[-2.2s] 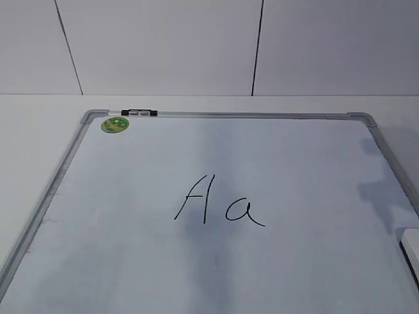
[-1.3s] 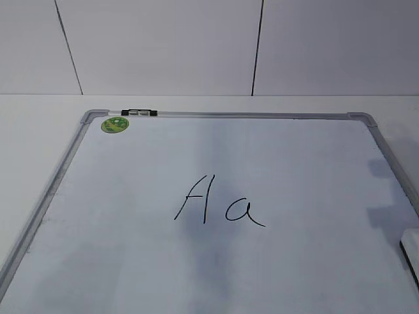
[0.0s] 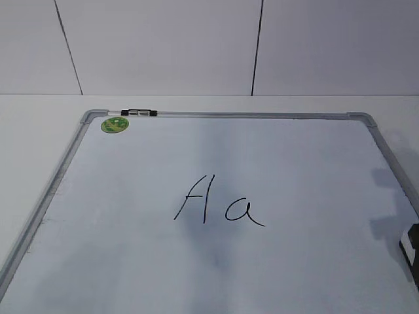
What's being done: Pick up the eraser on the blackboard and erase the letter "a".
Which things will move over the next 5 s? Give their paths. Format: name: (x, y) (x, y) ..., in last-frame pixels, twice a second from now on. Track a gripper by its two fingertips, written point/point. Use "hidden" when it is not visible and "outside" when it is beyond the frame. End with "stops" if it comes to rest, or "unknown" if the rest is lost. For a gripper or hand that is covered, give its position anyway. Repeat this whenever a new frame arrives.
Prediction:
white eraser: (412, 254) (412, 254) (413, 254) (414, 254) (414, 254) (414, 248) (414, 239) (410, 247) (404, 252) (402, 225) (390, 203)
robot's left gripper: outside outside outside outside outside outside outside outside outside/(15, 93) (31, 119)/(58, 116) (56, 137)/(79, 135)
robot's right gripper: outside outside outside outside outside outside outside (416, 263)/outside (399, 260)/outside (395, 231)/outside (390, 214)/outside

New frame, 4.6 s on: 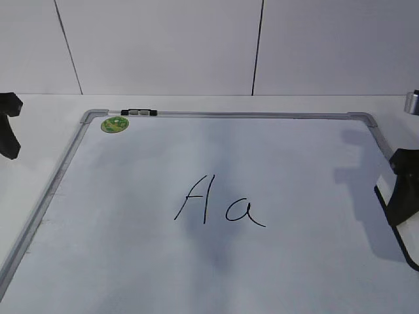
white eraser: (402, 217) (386, 197) (374, 183) (374, 185) (374, 186) (374, 186) (374, 186) (347, 193) (315, 201) (283, 205) (280, 213)
robot's left gripper: (38, 127)/(64, 125) (60, 136)/(83, 134) (72, 153)/(93, 150) (78, 159)/(94, 157) (80, 170)/(95, 168) (82, 171)/(94, 169) (88, 169)/(89, 169) stops
robot's right gripper: (398, 225)/outside (378, 210)/outside (350, 186)/(390, 181) (350, 188)/(390, 183) (350, 188)/(390, 183) (350, 188)/(390, 183) (350, 188)/(390, 183) (341, 187)/(380, 182) (303, 206)/(337, 195) (260, 209)/(291, 196) (260, 220)/(290, 206)

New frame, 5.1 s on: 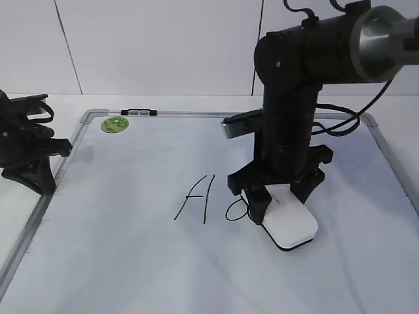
white eraser: (280, 214) (274, 212) (269, 209) (264, 209) (258, 213) (255, 214) (264, 211) (272, 207) (265, 211) (256, 217) (253, 219)
robot's right gripper: (260, 220)/(290, 206) (250, 210)/(280, 197) (247, 213)/(276, 200) (244, 214)/(273, 202) (237, 218)/(267, 206) (233, 223)/(263, 209) (247, 217)/(277, 205) (258, 212)/(289, 202) (244, 221)/(274, 206) (233, 228)/(263, 213) (234, 227)/(264, 212)

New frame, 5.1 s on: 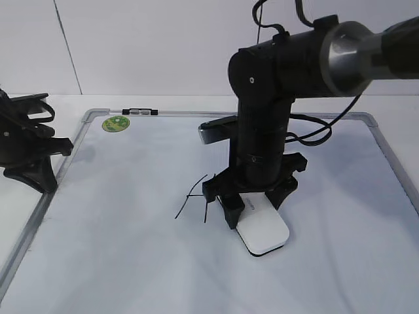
white eraser: (253, 219) (252, 219) (252, 220) (250, 221) (249, 222) (255, 219) (274, 204) (277, 161) (316, 133) (351, 123) (388, 127)
robot's right gripper: (237, 225)/(268, 210) (260, 211)/(291, 202) (239, 224)/(270, 210) (229, 231)/(260, 216) (230, 230)/(261, 216) (236, 227)/(267, 212) (256, 213)/(287, 202) (258, 161)/(288, 151) (295, 134)/(327, 127) (329, 122)/(363, 119) (367, 125)/(405, 124)

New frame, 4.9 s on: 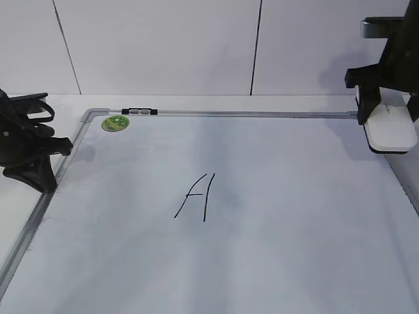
white eraser: (387, 122) (396, 153) (399, 158) (401, 162) (401, 162) (400, 166) (398, 170) (395, 177) (393, 186) stops
robot's right gripper: (364, 122)/(401, 120) (373, 154)/(412, 152) (382, 165)/outside (384, 164)/outside (384, 164)/outside (384, 164)/outside (377, 176)/(415, 172) (375, 182)/(413, 178) (372, 189)/(410, 185) (369, 194)/(412, 189) (371, 194)/(415, 188)

